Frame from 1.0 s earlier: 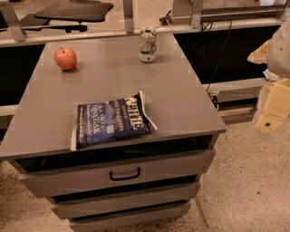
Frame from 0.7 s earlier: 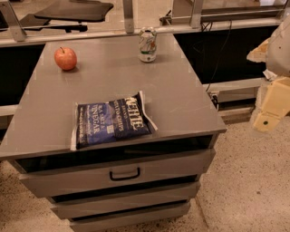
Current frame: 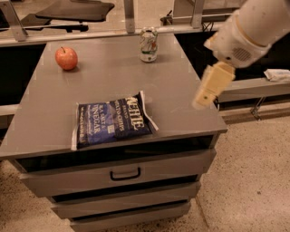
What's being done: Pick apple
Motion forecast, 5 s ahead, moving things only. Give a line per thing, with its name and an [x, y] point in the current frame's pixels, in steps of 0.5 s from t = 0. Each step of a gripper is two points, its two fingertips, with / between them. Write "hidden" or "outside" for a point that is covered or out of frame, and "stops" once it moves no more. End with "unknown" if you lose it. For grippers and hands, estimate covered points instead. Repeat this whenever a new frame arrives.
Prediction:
red apple: [66, 58] [66, 58] [66, 58] [66, 58] [66, 58] [66, 58] [66, 58] [66, 58] [66, 58] [67, 56] [69, 48]
robot gripper: [197, 107]/[205, 44] [182, 100]/[192, 39] [167, 92]/[179, 35] [141, 85]/[157, 33] [115, 78]/[135, 30] [83, 68]/[108, 29] [58, 65]/[86, 32] [53, 64]/[79, 36] [49, 70]/[75, 43] [52, 66]/[68, 48] [57, 57]/[70, 40]

